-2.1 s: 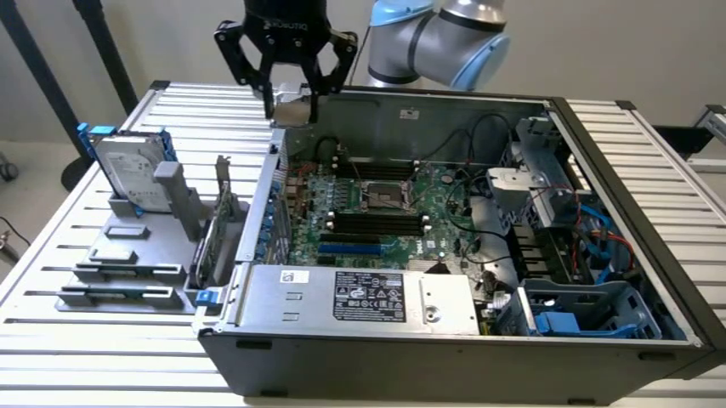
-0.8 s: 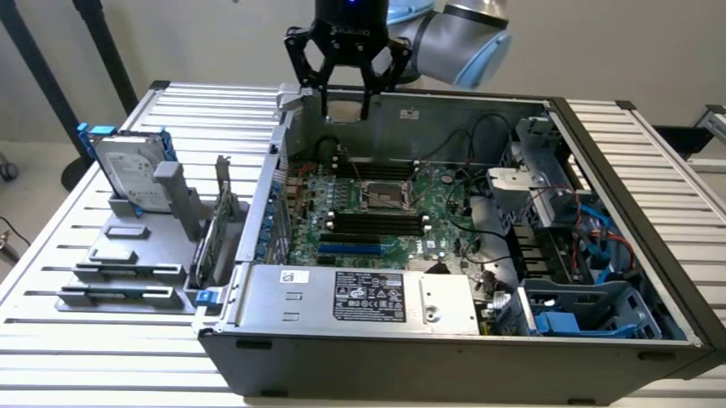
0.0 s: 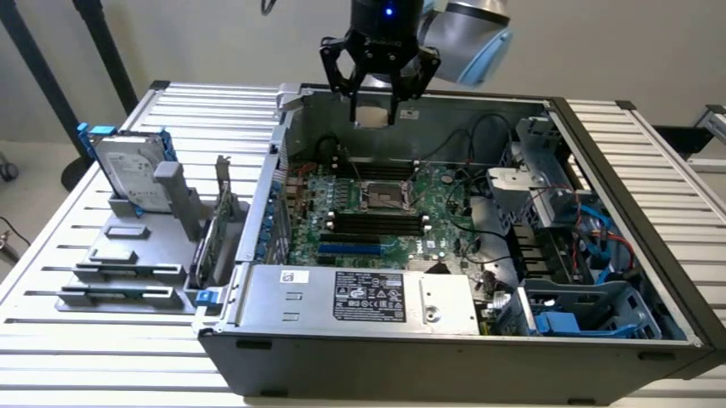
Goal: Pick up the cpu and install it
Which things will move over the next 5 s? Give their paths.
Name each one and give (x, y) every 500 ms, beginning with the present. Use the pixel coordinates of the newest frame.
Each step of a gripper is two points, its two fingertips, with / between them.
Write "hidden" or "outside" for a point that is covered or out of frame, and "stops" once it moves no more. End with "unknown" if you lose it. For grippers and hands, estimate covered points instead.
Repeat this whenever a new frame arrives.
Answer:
CPU chip: (371, 118) (386, 122) (393, 128) (395, 134) (396, 138) (395, 139) (395, 140) (395, 141) (395, 141) (390, 142) (387, 144)
gripper: (387, 121)/(353, 118) (402, 126)/(370, 123) (410, 131)/(378, 129) (411, 137)/(380, 134) (410, 142)/(379, 139) (410, 143)/(379, 141) (410, 144)/(379, 141) (410, 144)/(378, 142) (409, 144)/(378, 142) (406, 145)/(375, 142) (402, 147)/(371, 144)

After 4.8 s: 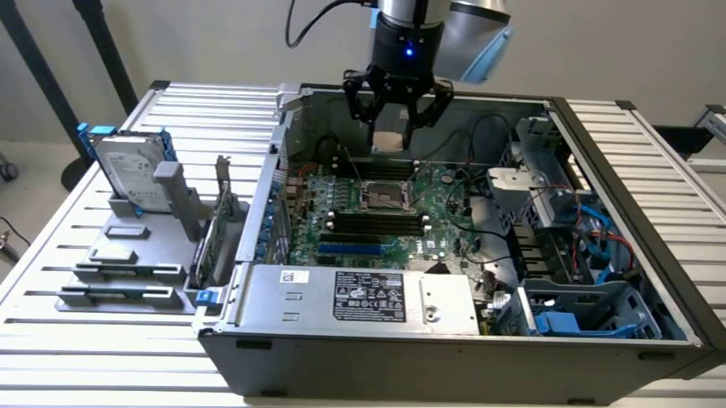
CPU chip: (387, 143) (386, 146) (386, 149) (386, 152) (385, 156) (384, 159) (383, 163) (384, 165) (384, 168) stops
gripper: (402, 146)/(371, 143) (402, 150)/(371, 145) (402, 153)/(372, 147) (401, 157)/(372, 149) (401, 161)/(372, 152) (400, 165)/(373, 154) (399, 169)/(374, 156) (399, 173)/(375, 159) (398, 176)/(376, 161) (397, 179)/(377, 163) (396, 182)/(378, 165)

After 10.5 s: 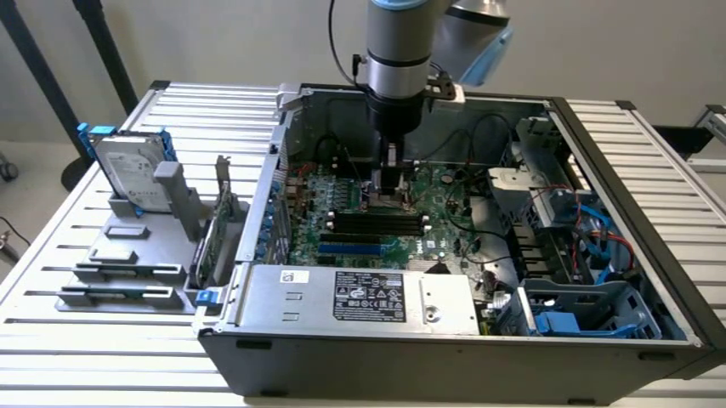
CPU chip: (388, 178) (387, 181) (386, 183) (386, 185) (386, 187) (387, 188) stops

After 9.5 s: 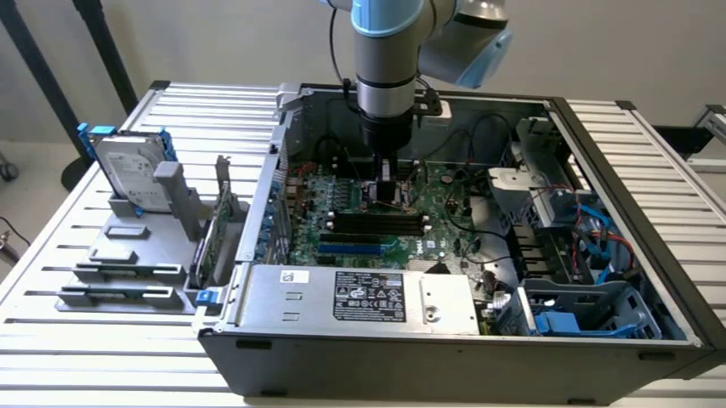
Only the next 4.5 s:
gripper: (385, 206)/(384, 187) (385, 206)/(384, 187) (385, 207)/(385, 187) (385, 207)/(385, 187) (385, 208)/(385, 185) (385, 208)/(385, 185) (386, 206)/(385, 183) (386, 203)/(385, 180) (385, 198)/(384, 175) (379, 193)/(379, 172)

